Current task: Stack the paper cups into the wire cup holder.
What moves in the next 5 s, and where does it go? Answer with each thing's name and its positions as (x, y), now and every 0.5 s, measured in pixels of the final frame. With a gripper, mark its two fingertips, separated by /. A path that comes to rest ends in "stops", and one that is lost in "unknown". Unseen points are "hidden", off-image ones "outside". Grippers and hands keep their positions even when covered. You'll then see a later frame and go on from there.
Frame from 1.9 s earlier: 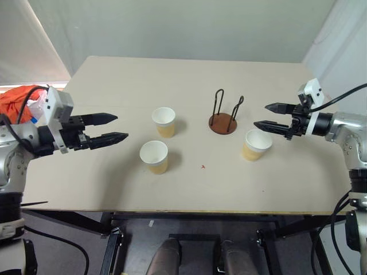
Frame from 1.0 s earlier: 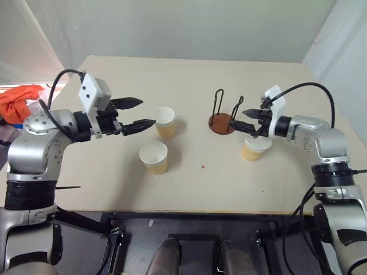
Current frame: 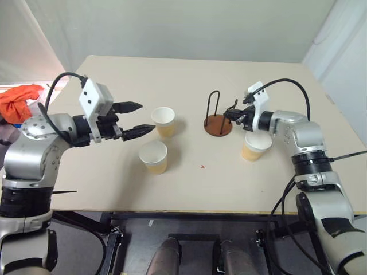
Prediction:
wire cup holder with wooden base: (219, 116) (208, 143) (199, 163) stops
yellow and white paper cup: (256, 144) (255, 144) (254, 144) (254, 144) (255, 145) (231, 107) (207, 125) (205, 135) (200, 154) (199, 159) (199, 159)
left gripper: (143, 106)/(155, 126) (150, 120)/(158, 143) (155, 132)/(159, 156) (160, 129)/(164, 153) (159, 128)/(163, 152) (153, 127)/(157, 152) (146, 128)/(150, 154) (137, 128)/(141, 155) (133, 137)/(136, 164) (154, 151)/(151, 176) (155, 163)/(156, 174)
right gripper: (226, 112)/(223, 115) (219, 137)/(217, 141) (213, 157)/(212, 164) (244, 140)/(243, 158) (254, 139)/(252, 153) (237, 108)/(230, 117) (212, 128)/(207, 137) (207, 140)/(204, 148) (202, 136)/(207, 157) (205, 125)/(206, 148) (210, 123)/(209, 146)

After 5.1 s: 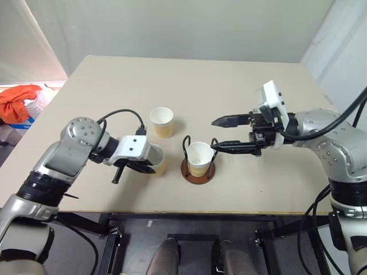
wire cup holder with wooden base: (199, 163) (204, 163) (202, 164) (210, 169) (210, 167) (209, 165) (210, 166) (210, 166) (210, 166) (208, 165) (208, 165)
yellow and white paper cup: (199, 159) (204, 159) (203, 160) (211, 166) (211, 164) (209, 162) (211, 163) (211, 163) (211, 163) (208, 162) (208, 162)
yellow and white paper cup: (152, 159) (149, 116) (201, 121) (210, 136) (212, 151) (210, 158) (212, 159) (212, 159) (212, 159) (209, 158) (209, 158)
yellow and white paper cup: (162, 122) (168, 121) (166, 124) (171, 125) (172, 124) (170, 123) (173, 124) (170, 122) (195, 78) (210, 134) (208, 135)
left gripper: (154, 166)/(156, 172) (142, 116)/(153, 129) (197, 126)/(199, 138) (206, 142)/(206, 152) (210, 142)/(198, 155) (182, 111)/(174, 129) (174, 120)/(171, 136) (170, 123)/(171, 128) (188, 80)/(192, 90) (203, 135)/(203, 144) (201, 138)/(200, 146)
right gripper: (211, 124)/(210, 147) (279, 113)/(272, 135) (291, 117)/(282, 140) (295, 121)/(283, 143) (295, 120)/(283, 142) (286, 118)/(275, 139) (281, 119)/(271, 139) (284, 118)/(274, 139) (290, 121)/(280, 143) (294, 126)/(284, 147) (294, 129)/(284, 149)

